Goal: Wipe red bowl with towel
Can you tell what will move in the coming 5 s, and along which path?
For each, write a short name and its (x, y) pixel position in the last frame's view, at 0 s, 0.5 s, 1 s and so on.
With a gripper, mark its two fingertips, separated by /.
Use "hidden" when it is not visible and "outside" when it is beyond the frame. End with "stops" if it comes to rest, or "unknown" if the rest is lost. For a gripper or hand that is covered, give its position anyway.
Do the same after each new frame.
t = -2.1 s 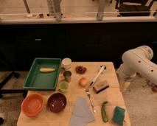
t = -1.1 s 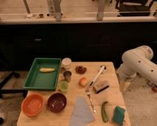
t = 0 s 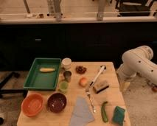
robot's right gripper: (121, 91)/(117, 73) (120, 95)/(115, 76) (114, 103)/(109, 83) (106, 109)/(100, 90) (106, 110)/(99, 90) (98, 115)/(94, 94) (86, 119)/(85, 99) (77, 122)/(78, 102) (77, 122)/(79, 102) (77, 121)/(80, 101) (76, 121)/(77, 102)

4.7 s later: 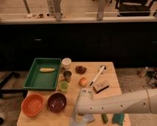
gray towel: (81, 114) (81, 114) (81, 112) (83, 111) (85, 110) (87, 106) (87, 103) (84, 102) (76, 100) (65, 98) (54, 97)
robot's right gripper: (77, 121)/(79, 102) (75, 122)/(76, 103) (75, 118)/(75, 109) (76, 113)/(76, 112) (81, 112)/(81, 110) (83, 109)/(83, 108) (79, 105)/(79, 104) (79, 105)/(79, 104) (69, 103)/(68, 102) (59, 100)/(59, 99) (46, 102)/(46, 101)

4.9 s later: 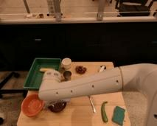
gray towel: (55, 97) (49, 97) (43, 97) (37, 99) (32, 102) (31, 104) (31, 103) (29, 102) (33, 101) (38, 101) (38, 101)
robot's right gripper: (49, 101)/(49, 100) (46, 102)/(46, 101) (41, 102)/(40, 101) (29, 102)/(28, 101) (22, 107)/(21, 106) (22, 108)/(21, 107) (22, 107)/(22, 106) (20, 105)/(20, 104) (20, 105)/(19, 104) (33, 104)/(32, 103) (33, 106)/(33, 105)

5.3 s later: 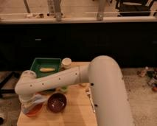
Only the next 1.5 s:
gray towel: (34, 102) (27, 101) (35, 101) (36, 102)
robot's right gripper: (26, 107)/(25, 106) (18, 106)/(17, 105) (27, 105)/(27, 104) (29, 105)/(28, 104)

